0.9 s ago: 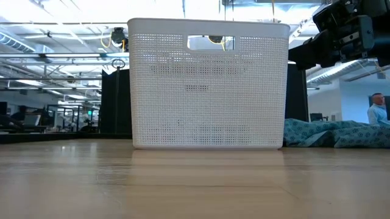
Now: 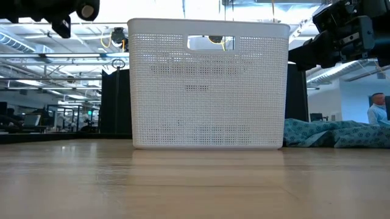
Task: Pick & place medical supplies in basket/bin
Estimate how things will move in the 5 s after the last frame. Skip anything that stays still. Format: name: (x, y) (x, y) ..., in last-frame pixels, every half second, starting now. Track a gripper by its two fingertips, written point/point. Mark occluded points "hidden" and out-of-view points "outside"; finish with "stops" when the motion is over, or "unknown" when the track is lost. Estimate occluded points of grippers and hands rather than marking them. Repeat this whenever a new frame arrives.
robot's left gripper: outside outside (208, 67)/(210, 66) (204, 128)/(206, 127) (203, 114)/(207, 113) (179, 20)/(177, 17) (114, 9)/(114, 9) (90, 32)/(90, 32) (89, 51)/(89, 51) (90, 51)/(90, 51) (97, 57)/(96, 56)
robot's right gripper: (283, 55)/(283, 55) (282, 50)/(282, 50) (282, 51)/(282, 51) (283, 55)/(283, 55) (284, 59)/(284, 59) (290, 47)/(290, 47) (289, 27)/(289, 27) (290, 38)/(290, 38) (288, 52)/(288, 52) (289, 49)/(289, 49) (289, 48)/(289, 48)

